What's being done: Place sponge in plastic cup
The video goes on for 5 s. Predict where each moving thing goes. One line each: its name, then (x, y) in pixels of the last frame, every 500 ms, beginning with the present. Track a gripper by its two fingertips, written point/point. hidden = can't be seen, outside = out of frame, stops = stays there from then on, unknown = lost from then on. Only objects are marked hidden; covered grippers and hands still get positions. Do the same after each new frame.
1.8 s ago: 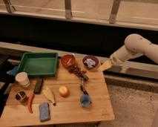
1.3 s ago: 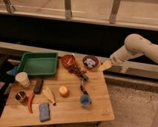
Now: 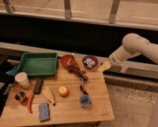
robot's right gripper: (100, 71)/(110, 64) (87, 80)/(97, 71) (76, 88)/(85, 77) (71, 90)/(81, 80) (63, 92)/(74, 83) (50, 101)/(62, 90) (47, 104)/(59, 93) (44, 105)/(56, 94) (39, 108)/(51, 97) (33, 110)/(45, 98) (33, 110)/(45, 98)

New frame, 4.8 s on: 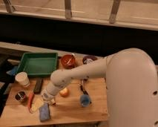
blue sponge: (44, 112) (44, 112) (44, 112) (44, 112) (44, 112) (44, 112) (45, 113) (41, 118) (39, 116) (41, 106) (48, 98)
robot's right gripper: (33, 110)/(45, 98) (32, 112)/(44, 100) (34, 110)/(46, 98) (38, 109)/(49, 99) (37, 112)/(48, 100) (36, 113)/(48, 102) (38, 111)/(46, 103) (41, 109)/(43, 107) (40, 106)/(41, 105) (41, 95)/(42, 95) (53, 84)/(53, 83)

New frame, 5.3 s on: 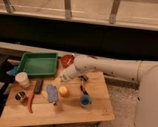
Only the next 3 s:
blue sponge: (52, 93) (55, 92) (69, 90) (79, 92) (84, 95) (84, 96) (84, 98)
robot's right gripper: (55, 83)/(55, 82) (56, 82)/(56, 82) (71, 80)/(72, 80) (85, 82)/(86, 81) (90, 86)/(91, 86) (88, 89)/(95, 88) (84, 89)/(94, 88)

